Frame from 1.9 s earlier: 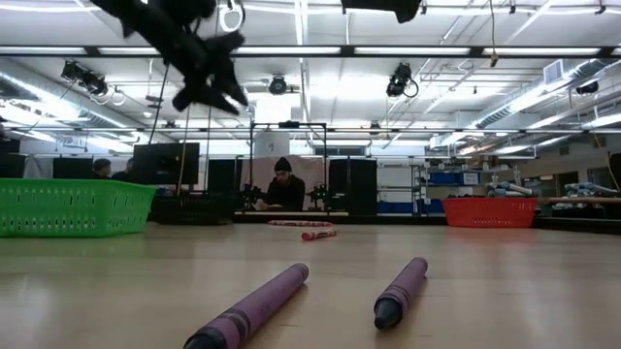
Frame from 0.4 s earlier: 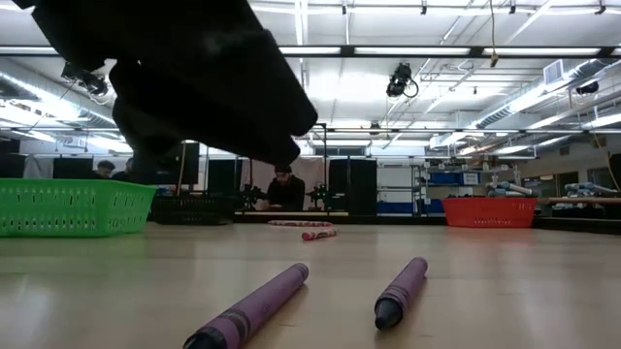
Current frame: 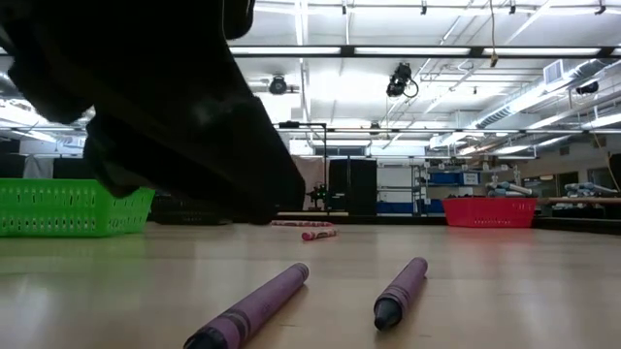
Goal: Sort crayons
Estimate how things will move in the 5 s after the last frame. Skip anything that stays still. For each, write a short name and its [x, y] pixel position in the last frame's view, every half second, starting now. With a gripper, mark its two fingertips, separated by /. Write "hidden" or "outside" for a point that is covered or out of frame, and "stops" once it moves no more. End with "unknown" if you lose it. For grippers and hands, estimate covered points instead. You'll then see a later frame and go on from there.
purple crayon: [254, 309] [254, 309] [241, 314] [216, 298] [182, 259] [177, 251] [173, 242] [204, 140] [216, 161] hidden hidden
robot's left gripper: [293, 193]/[317, 165] [289, 264]/[323, 255] [293, 257]/[317, 258] [283, 286]/[301, 300] [256, 252]/[265, 259] [238, 271]/[238, 280] [249, 236]/[249, 239] [239, 136]/[238, 137] [232, 165]/[233, 166] [212, 217]/[213, 218] [206, 219]/[210, 221]

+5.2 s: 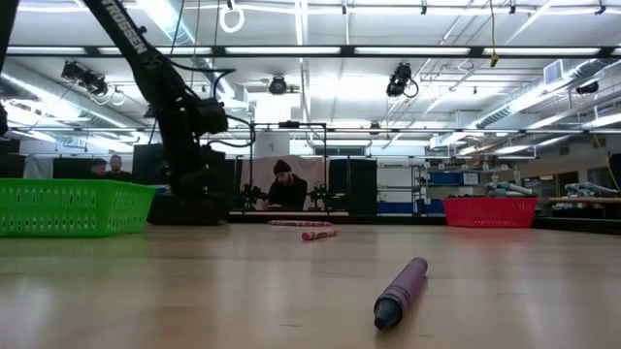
purple crayon: [402, 292] [402, 292] [402, 292] [402, 292] [402, 292] [402, 292] [402, 292] [402, 292] [413, 293] [442, 294] [382, 275]
robot's left gripper: [194, 213]/[199, 216] [175, 175]/[184, 176] [161, 203]/[174, 202] [162, 197]/[174, 197] [237, 160]/[246, 152] [272, 84]/[276, 62] [291, 105]/[291, 69] [362, 148]/[399, 97] [392, 255]/[468, 227] [407, 283]/[495, 310] [381, 310]/[383, 312]

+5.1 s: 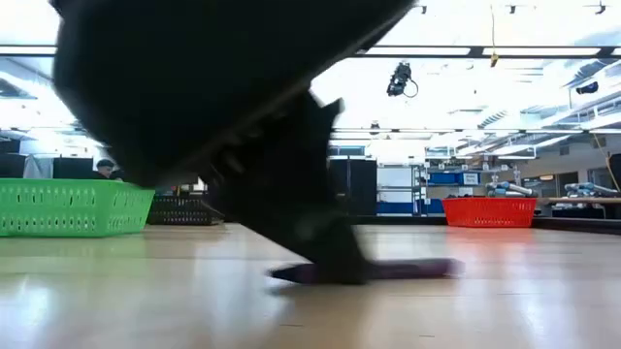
purple crayon: [366, 270] [235, 115] [182, 161] hidden hidden hidden hidden hidden hidden hidden hidden
red crayon: hidden [319, 235] [319, 235] [319, 235] [319, 235] [319, 235] [319, 235] [319, 235] [323, 235] [353, 205] [390, 149]
robot's left gripper: [353, 283]/[357, 286] [238, 118]/[238, 119] [183, 157]/[184, 158] [180, 185]/[181, 186] [174, 187]/[179, 187] [275, 111]/[278, 103] [261, 102]/[259, 96] [253, 95]/[251, 89] stops
robot's right gripper: outside outside outside outside [359, 5]/[363, 1] [341, 16]/[343, 12] [307, 100]/[302, 102] [314, 234]/[294, 223] [328, 243]/[314, 240] [328, 245]/[325, 244] [378, 158]/[377, 157]

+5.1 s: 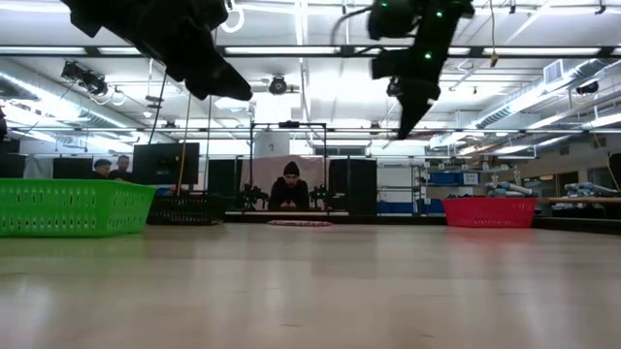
red plastic basket: [489, 212] [486, 212] [483, 212] [473, 212] [457, 212] [442, 212] [451, 212] [464, 212] stops
robot's left gripper: [252, 97]/[250, 90] [254, 93]/[253, 86] [255, 93]/[253, 87] [255, 93]/[253, 87] [255, 94]/[253, 87] [257, 90]/[255, 83] [257, 90]/[256, 83] [257, 90]/[256, 83] [261, 83]/[260, 76] [270, 67]/[269, 58] [268, 73]/[268, 65]
robot's right gripper: [397, 140]/[397, 140] [459, 170]/[460, 169] [477, 215]/[477, 214] [452, 201]/[453, 198] [397, 185]/[400, 185] [351, 161]/[354, 158] [393, 198]/[395, 197] [407, 199]/[411, 194] [332, 158]/[338, 160] [336, 166]/[342, 167] [324, 208]/[330, 206]

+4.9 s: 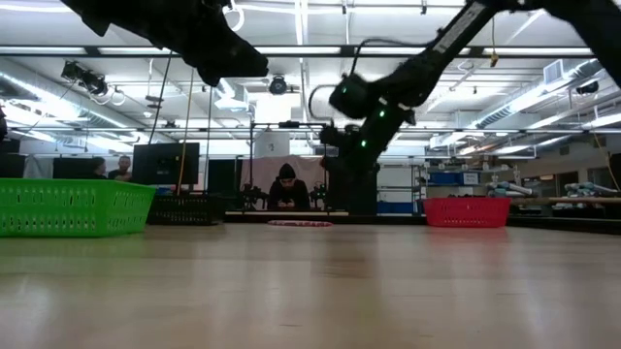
red crayon: [310, 224] [310, 224] [310, 224] [317, 223] [320, 224] [310, 227] [302, 228] [302, 228] [322, 209] [347, 185] [441, 157]
robot's left gripper: [268, 72]/[268, 64] [265, 81]/[264, 74] [265, 82]/[264, 75] [265, 82]/[264, 75] [265, 82]/[264, 75] [264, 83]/[264, 75] [264, 84]/[263, 76] [264, 84]/[263, 76] [264, 84]/[263, 76] [260, 90]/[260, 82] [261, 89]/[261, 81]
robot's right gripper: [325, 195]/[331, 193] [319, 215]/[324, 213] [324, 223]/[328, 222] [326, 222]/[326, 222] [370, 203]/[370, 203] [318, 212]/[322, 211] [297, 214]/[303, 212] [313, 234]/[318, 231] [312, 232]/[313, 231] [352, 186]/[352, 185] [442, 156]/[444, 155]

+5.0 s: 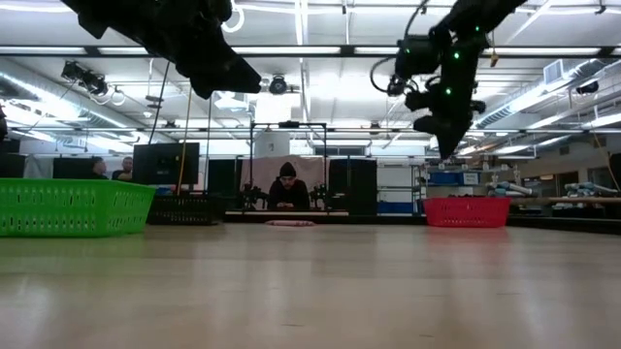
red crayon: [288, 223] [288, 223] [288, 223] [288, 223] [288, 223] [288, 223] [303, 175] [318, 127] [332, 134] [346, 177] [360, 220]
robot's left gripper: [261, 89]/[261, 81] [261, 89]/[261, 81] [261, 89]/[261, 81] [300, 130]/[306, 125] [301, 195]/[303, 194] [287, 219]/[288, 221] [284, 230]/[285, 232] [285, 189]/[285, 189] outside outside [356, 77]/[356, 77]
robot's right gripper: [442, 156]/[444, 155] [458, 199]/[459, 197] [426, 169]/[432, 167] [368, 79]/[372, 82] [385, 35]/[386, 43] [390, 47]/[390, 55] [389, 46]/[389, 55] [389, 48]/[390, 56] [387, 16]/[383, 31] outside/[367, 12] [364, 123]/[366, 126]

